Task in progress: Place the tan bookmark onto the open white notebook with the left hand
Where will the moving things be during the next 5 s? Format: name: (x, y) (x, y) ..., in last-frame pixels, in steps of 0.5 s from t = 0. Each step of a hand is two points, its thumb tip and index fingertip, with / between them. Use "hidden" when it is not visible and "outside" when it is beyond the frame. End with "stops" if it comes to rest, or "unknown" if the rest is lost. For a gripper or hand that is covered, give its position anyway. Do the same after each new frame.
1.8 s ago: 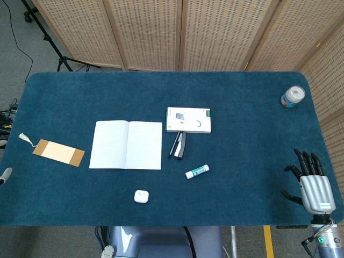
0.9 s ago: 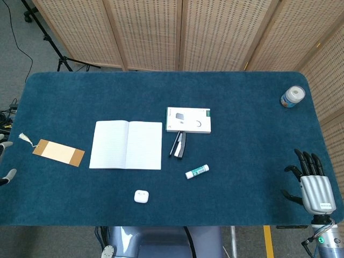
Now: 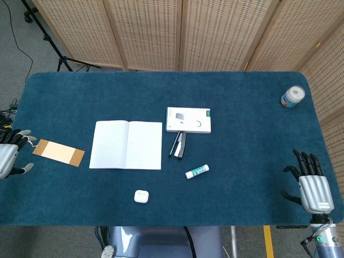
tan bookmark with tassel: (58, 153) (58, 153) (58, 153) (58, 153) (58, 153) (58, 153) (58, 153) (58, 153) (58, 152) (59, 152) (58, 144)
left robot hand: (32, 164)/(35, 139) (32, 162)/(39, 140) (38, 156)/(47, 133) (45, 160)/(55, 138) (49, 162)/(59, 140) (50, 163)/(61, 141) (51, 162)/(62, 140) (53, 160)/(63, 141) (54, 159)/(63, 142) (54, 157)/(63, 142) (54, 150)/(61, 135)

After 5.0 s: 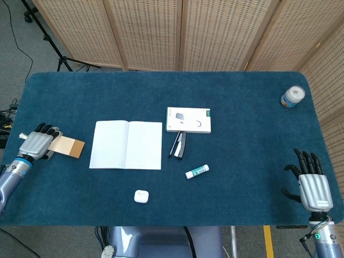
tan bookmark with tassel: (58, 144) (67, 131) (89, 129) (107, 131) (119, 133) (127, 137) (129, 144) (126, 147) stops
left robot hand: (54, 150)/(61, 135) (61, 138)/(69, 121) (81, 134)/(92, 119) (100, 134)/(112, 122) (115, 136)/(126, 127) (123, 140)/(135, 132) (126, 147)/(137, 139) (121, 146)/(134, 137) (111, 144)/(132, 125) (110, 149)/(127, 123) (96, 162)/(115, 139)
right robot hand: (282, 189)/(285, 169) (282, 189)/(285, 169) (284, 189)/(288, 168) (287, 188)/(291, 167) (292, 188)/(297, 167) (298, 188)/(304, 167) (303, 188)/(309, 168) (304, 188)/(310, 168) (303, 187)/(310, 168) (300, 188)/(307, 168) (300, 188)/(306, 168)

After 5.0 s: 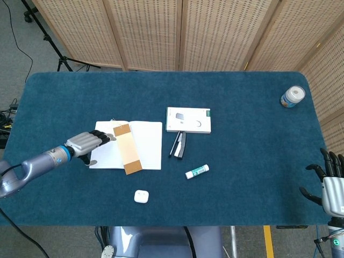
tan bookmark with tassel: (127, 149) (127, 149) (127, 149) (128, 149) (129, 148) (130, 146) (130, 146) (130, 146) (131, 145) (133, 144) (134, 144)
left robot hand: (96, 162)/(115, 139) (91, 163)/(110, 141) (97, 159)/(114, 138) (103, 157)/(119, 136) (108, 156)/(125, 135) (112, 151)/(128, 132) (115, 150)/(131, 129) (109, 155)/(126, 134) (111, 154)/(128, 134) (113, 152)/(130, 134) (115, 152)/(133, 133)

